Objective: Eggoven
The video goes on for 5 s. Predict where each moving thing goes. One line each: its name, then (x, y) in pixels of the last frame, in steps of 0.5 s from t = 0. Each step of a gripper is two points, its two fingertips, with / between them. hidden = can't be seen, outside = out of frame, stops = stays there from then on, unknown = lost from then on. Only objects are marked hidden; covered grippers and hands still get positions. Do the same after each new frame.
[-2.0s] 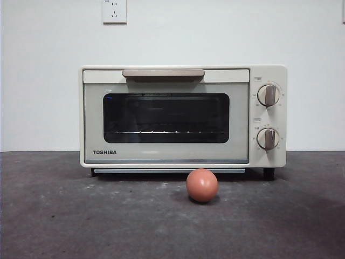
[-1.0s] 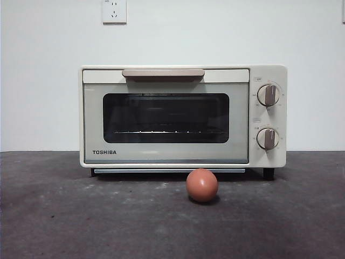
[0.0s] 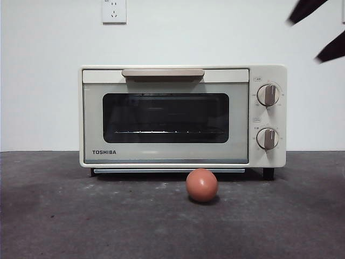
brown egg: (202, 185) (202, 185) (202, 185) (204, 168) (208, 125) (252, 46) (289, 9) (300, 3) (300, 3) (295, 1) (264, 28)
glass oven door with handle: (166, 116) (166, 116) (166, 116) (166, 116) (166, 116) (166, 116) (166, 116) (166, 116) (166, 116) (164, 128) (162, 176)
left gripper: outside outside outside outside (39, 24)/(42, 20) (98, 38)/(101, 34) (133, 59)/(135, 55) (152, 69)/(155, 65) (164, 71)/(167, 67) (190, 105)/(195, 101) (141, 33)/(145, 28)
right gripper: (290, 22)/(318, 59) (213, 121)/(249, 136) (185, 180)/(224, 186) (185, 172)/(219, 176) (189, 128)/(223, 129) (229, 47)/(268, 52) (264, 12)/(307, 17) (274, 6)/(318, 12) (274, 6)/(318, 12) (271, 5)/(314, 10) (242, 30)/(280, 34)

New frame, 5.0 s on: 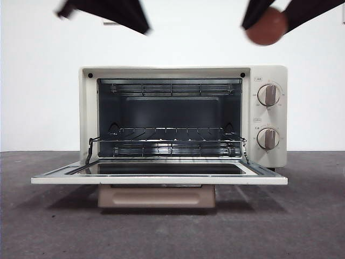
brown egg: (266, 26) (209, 90) (195, 118) (196, 125) (196, 127) (196, 127) (196, 127) (196, 124) (195, 117) (194, 120) (194, 121)
glass oven door with handle: (162, 176) (162, 176) (162, 176) (162, 176) (162, 176) (162, 176) (162, 176) (163, 162) (165, 127) (166, 116) (167, 116)
left gripper: (145, 33)/(149, 29) (47, 27)/(51, 23) (18, 58)/(23, 52) (19, 56)/(24, 51) (22, 53)/(26, 47) (28, 67)/(32, 62) (57, 166)/(60, 161) (71, 178)/(74, 174) (88, 142)/(90, 137) (94, 115)/(96, 111) (85, 77)/(87, 73)
right gripper: (244, 27)/(282, 32) (191, 90)/(222, 91) (180, 119)/(208, 121) (180, 126)/(207, 128) (178, 130)/(208, 135) (188, 72)/(217, 81) outside outside outside outside outside

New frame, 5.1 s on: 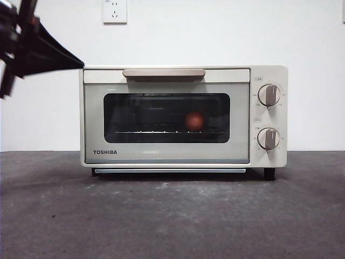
left gripper: (82, 68)/(84, 64) (27, 34)/(30, 29) outside outside outside outside outside outside outside outside outside
right gripper: outside (276, 2)/(293, 13) (282, 44)/(288, 51) (282, 49)/(285, 54) (282, 48)/(285, 53) (281, 48)/(285, 53) (281, 48)/(285, 53) (281, 48)/(285, 53) (281, 48)/(285, 53) (285, 46)/(288, 51) (316, 30)/(320, 36)

